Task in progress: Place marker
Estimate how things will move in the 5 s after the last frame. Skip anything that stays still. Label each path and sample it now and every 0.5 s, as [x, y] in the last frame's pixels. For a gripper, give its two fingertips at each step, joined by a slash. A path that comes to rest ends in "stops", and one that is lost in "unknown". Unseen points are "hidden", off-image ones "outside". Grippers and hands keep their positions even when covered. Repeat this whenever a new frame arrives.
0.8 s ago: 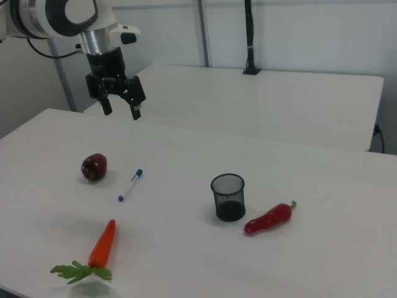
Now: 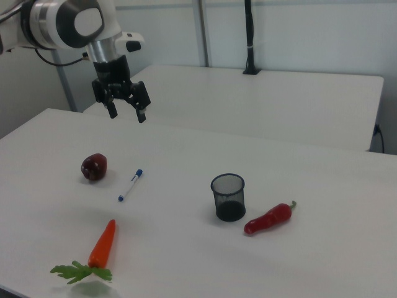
blue and white marker: [131, 185] [131, 185] [131, 185] [130, 185] [130, 185] [131, 182] [144, 160] [157, 139] [184, 145] [210, 153] [237, 161]
gripper: [143, 122]/[117, 118] [141, 141]/[117, 137] [146, 162]/[123, 160] [149, 174]/[127, 173] [149, 180]/[135, 179] [140, 181]/[136, 180] [144, 166]/[141, 165] [167, 134]/[163, 133] [212, 118]/[208, 117] [246, 125]/[242, 123] [248, 151]/[244, 150]

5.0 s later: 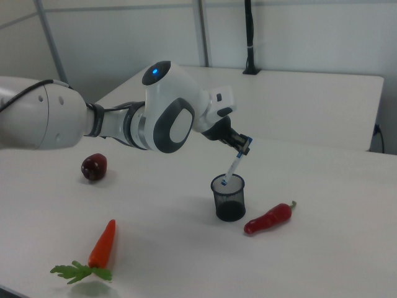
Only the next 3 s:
blue and white marker: [237, 161] [236, 163] [232, 173] [226, 191] [228, 192] stops
gripper: [248, 151]/[244, 149] [247, 156]/[243, 154] [248, 154]/[239, 150] [250, 149]/[227, 141] [205, 126]/[183, 122] [156, 124]/[133, 123] [134, 124]/[108, 121]

